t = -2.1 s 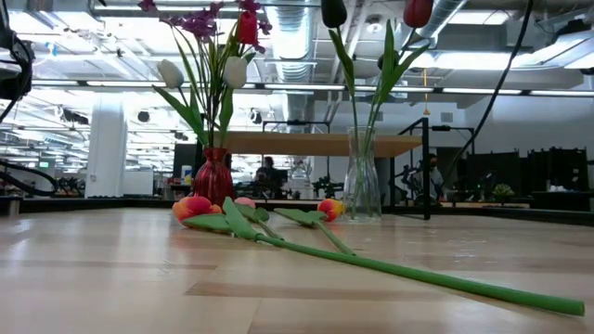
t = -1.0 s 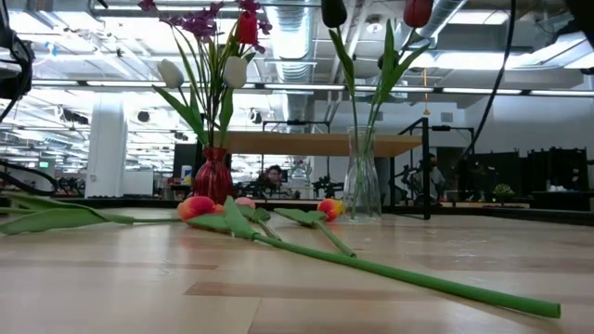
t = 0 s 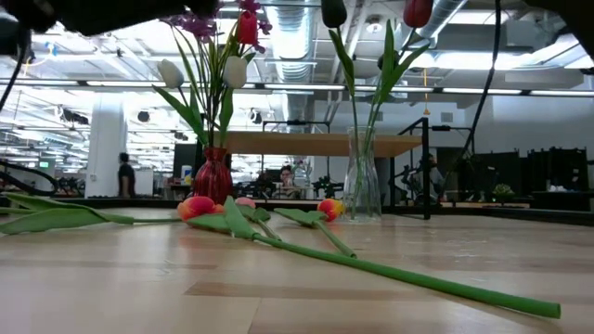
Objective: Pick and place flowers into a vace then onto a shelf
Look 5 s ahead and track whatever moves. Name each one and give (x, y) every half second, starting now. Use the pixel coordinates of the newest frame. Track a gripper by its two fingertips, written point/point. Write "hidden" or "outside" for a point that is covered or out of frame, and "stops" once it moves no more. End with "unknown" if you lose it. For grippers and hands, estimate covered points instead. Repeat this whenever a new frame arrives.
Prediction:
yellow tulip: (70, 216) (70, 216) (70, 216) (68, 216) (68, 216) (64, 217) (53, 202) (47, 139) (53, 159) (71, 131) (82, 100)
orange-red open tulip: (314, 252) (314, 252) (314, 252) (314, 252) (314, 252) (314, 252) (330, 258) (334, 259) (325, 259) (319, 261) (317, 263)
pink tulip: (256, 216) (256, 216) (256, 216) (256, 216) (256, 216) (255, 215) (288, 222) (296, 224) stops
robot's left gripper: outside (66, 86)/(57, 79) (27, 179)/(18, 181) (7, 196)/outside (8, 199)/outside outside outside outside outside outside outside
robot's right gripper: (72, 22)/(82, 27) (102, 23)/(113, 32) outside outside outside outside outside outside outside outside (50, 32)/(83, 55)

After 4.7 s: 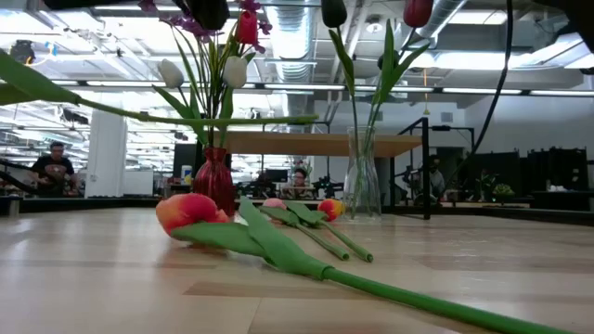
yellow tulip: (82, 100) (82, 100) (85, 81) (93, 52) (101, 41) (107, 49) (122, 38) (139, 13) hidden hidden hidden
robot's left gripper: outside outside outside outside outside (2, 30)/outside outside outside outside outside outside
robot's right gripper: outside (53, 42)/(96, 69) (58, 47)/(100, 74) (70, 58)/(105, 80) (52, 39)/(87, 63) (74, 57)/(75, 58) (97, 77)/(97, 77) outside outside outside outside

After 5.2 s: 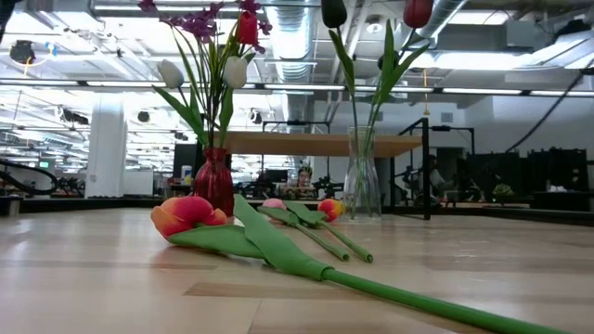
yellow tulip: hidden hidden (405, 5) (384, 8) (371, 12) (366, 14) (363, 13) (361, 12) (359, 10) (355, 15) (351, 23)
robot's right gripper: outside outside outside outside (359, 3)/(359, 3) outside outside outside outside outside outside

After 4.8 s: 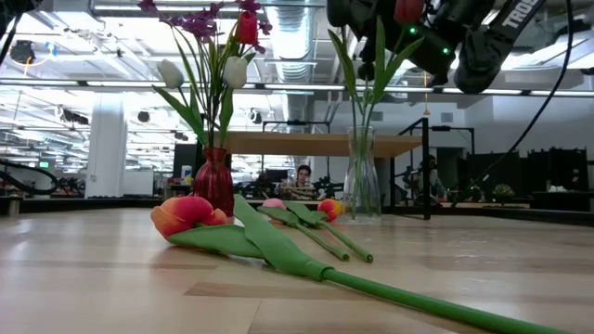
yellow tulip: (351, 23) (351, 24) (351, 25) (351, 25) (351, 27) (351, 37) (352, 58) (353, 81) (357, 94) (363, 99) (364, 103)
dark red tulip: (378, 89) (378, 89) (379, 89) (379, 89) (379, 89) (380, 89) (382, 91) (384, 94) (386, 96) (390, 99) (391, 100)
robot's right gripper: outside outside outside outside/(332, 1) outside/(332, 1) outside outside outside (324, 21)/(323, 33) (345, 34)/(342, 49) (353, 52)/(352, 65)

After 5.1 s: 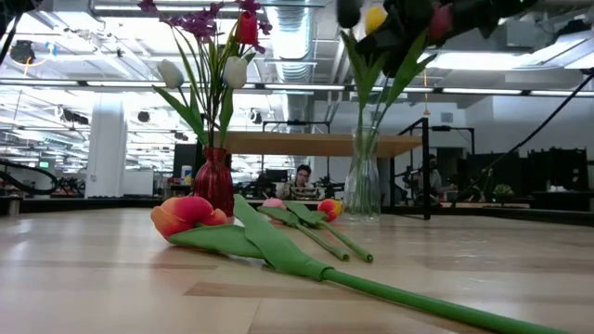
orange-red open tulip: (316, 263) (316, 263) (316, 263) (316, 263) (316, 263) (316, 263) (316, 263) (316, 263) (303, 264) (303, 264) (319, 265)
robot's right gripper: (353, 51)/(352, 63) (367, 42)/(364, 57) (386, 32)/(381, 48) outside outside outside (373, 109)/(393, 126) (210, 177)/(256, 206) (190, 187)/(228, 205) (212, 197)/(237, 205) (250, 262)/(271, 261)

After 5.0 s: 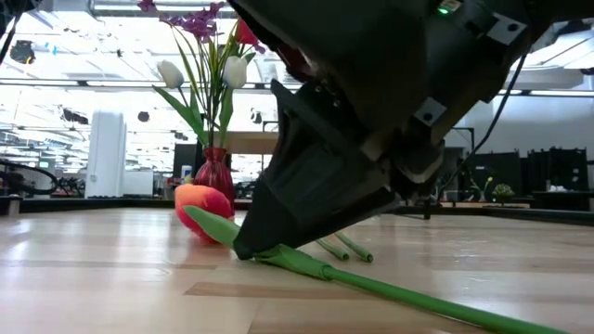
orange-red open tulip: (319, 265) (315, 165) (311, 85) hidden hidden hidden hidden hidden (433, 2) (451, 7) (429, 15)
robot's right gripper: (250, 262)/(271, 261) (255, 265)/(257, 265) outside outside outside outside outside outside outside outside outside

